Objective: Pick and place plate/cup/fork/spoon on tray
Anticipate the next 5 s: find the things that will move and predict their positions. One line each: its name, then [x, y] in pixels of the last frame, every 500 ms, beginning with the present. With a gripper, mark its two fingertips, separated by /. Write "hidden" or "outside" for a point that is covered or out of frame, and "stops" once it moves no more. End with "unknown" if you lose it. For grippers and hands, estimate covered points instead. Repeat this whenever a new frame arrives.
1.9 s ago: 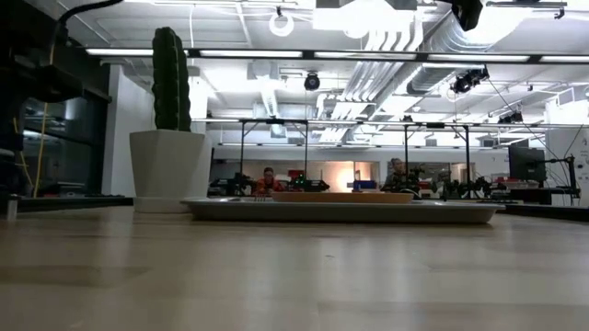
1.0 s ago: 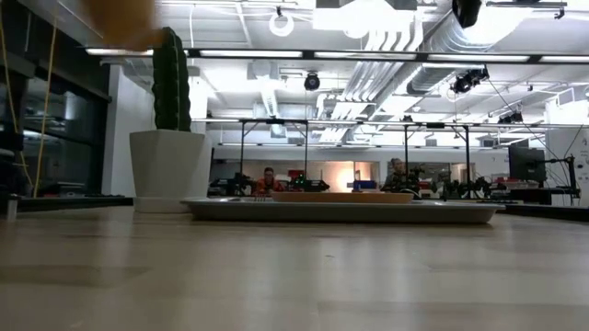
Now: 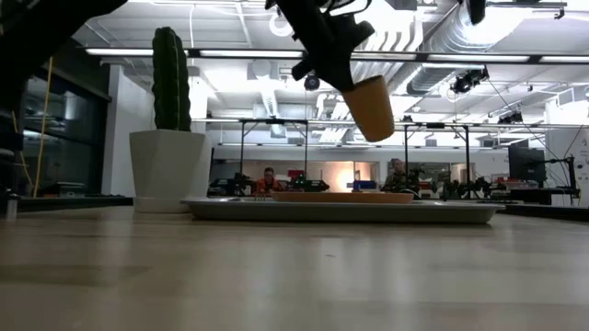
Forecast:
orange cup: [370, 109] [387, 94] [390, 93] [397, 90] [402, 89] [412, 87] [433, 84] [435, 92] [418, 128] [407, 156] [403, 169]
robot's left gripper: [333, 97]/[333, 97] [345, 86]/[345, 86] [348, 84]/[348, 84] [358, 75]/[358, 75] [362, 72]/[364, 70] [368, 34]/[378, 22] outside outside outside outside outside
robot's right gripper: outside [398, 53]/[409, 60] [395, 55]/[406, 61] [405, 62]/[416, 67] [416, 67]/[417, 67] [426, 68]/[426, 68] [444, 62]/[444, 62] [453, 80]/[453, 80] [430, 106]/[430, 106] [418, 152]/[418, 152] [416, 167]/[416, 167]

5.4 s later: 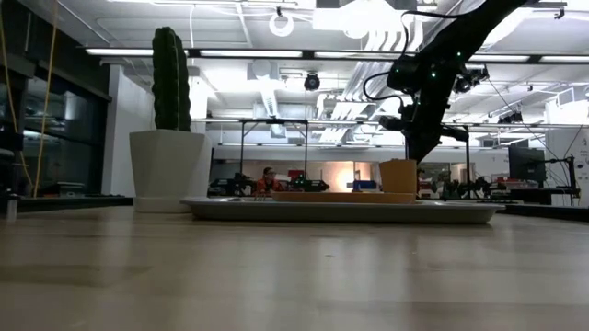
robot's left gripper: outside outside outside outside outside outside outside outside outside [148, 2]/[148, 2] [141, 38]/[141, 38]
robot's right gripper: [412, 167]/[412, 167] [412, 167]/[412, 167] [409, 166]/[419, 168] [408, 120]/[422, 125] [391, 49]/[399, 62] outside/[373, 4] outside outside outside stops

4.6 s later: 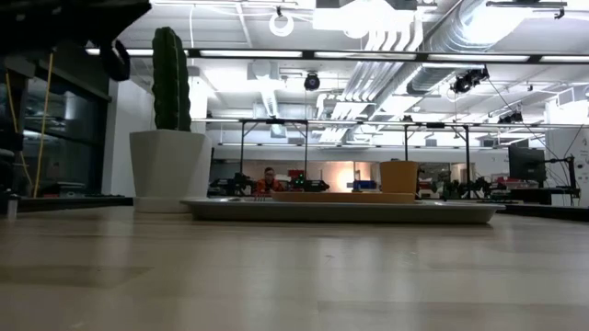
robot's left gripper: [145, 9]/[145, 9] [142, 46]/[142, 46] [139, 68]/[139, 68] [138, 67]/[138, 67] [138, 66]/[138, 66] [124, 55]/[124, 55] stops
robot's right gripper: outside outside outside outside outside outside outside outside outside outside [488, 16]/[488, 16]

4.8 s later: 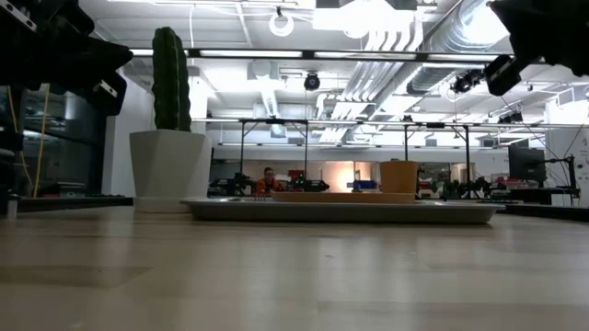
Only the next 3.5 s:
robot's right gripper: [487, 8]/[487, 8] [477, 68]/[477, 68] [463, 84]/[463, 84] stops

